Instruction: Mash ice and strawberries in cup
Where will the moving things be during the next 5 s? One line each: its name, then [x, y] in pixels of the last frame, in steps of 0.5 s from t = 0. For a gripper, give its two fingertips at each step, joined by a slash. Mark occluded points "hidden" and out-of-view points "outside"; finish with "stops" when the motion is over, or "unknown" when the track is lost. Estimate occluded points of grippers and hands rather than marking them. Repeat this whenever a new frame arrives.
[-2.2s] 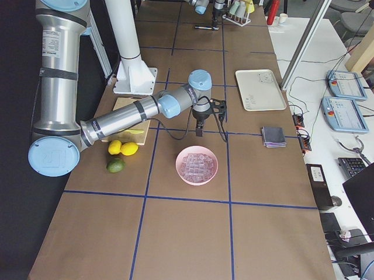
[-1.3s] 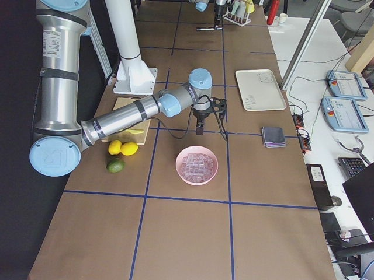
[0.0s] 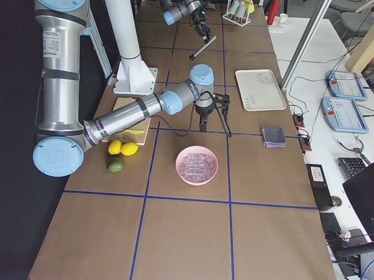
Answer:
metal muddler with black tip: [203, 48] [203, 52] [204, 56] [204, 60] [204, 63] [203, 66] [203, 65] [205, 61] [211, 51] [218, 41] [216, 31]
robot's left gripper: [211, 42]/[208, 42] [213, 41]/[210, 42] [212, 47]/[209, 49] [209, 52]/[206, 54] [208, 56]/[205, 57] [207, 59]/[204, 61] [207, 57]/[204, 59] [210, 51]/[207, 53] [220, 45]/[217, 48] [226, 37]/[223, 39] [226, 19]/[224, 21]

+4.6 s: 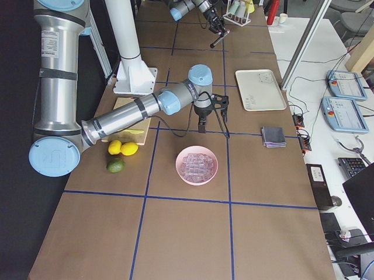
metal muddler with black tip: [220, 39] [214, 29] [209, 19] [207, 19] [207, 22] [206, 24] stops
robot's left gripper: [226, 33]/[224, 36] [224, 15]/[223, 18] [215, 13]/[215, 15] [211, 17]/[212, 19] [212, 21]/[212, 23] [212, 22]/[212, 24] [212, 22]/[212, 25] [212, 21]/[212, 25] [215, 16]/[215, 22] [217, 2]/[217, 7] outside
robot's right gripper: [206, 116]/[203, 132] [206, 116]/[204, 132] [206, 117]/[204, 133] [206, 117]/[204, 133] [206, 117]/[204, 133] [206, 117]/[204, 133] [206, 117]/[204, 133] [206, 117]/[204, 133] [204, 122]/[202, 138] [201, 142]/[201, 159] [197, 165]/[199, 184]

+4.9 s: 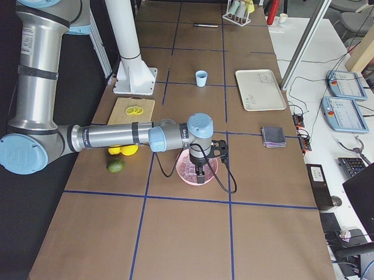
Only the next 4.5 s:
robot's right gripper: [198, 162]/[200, 180] [196, 169]/[198, 189] [196, 170]/[197, 189] [193, 171]/[194, 191] [194, 169]/[196, 189] [194, 170]/[196, 189] [198, 168]/[201, 188] [198, 171]/[201, 190] stops

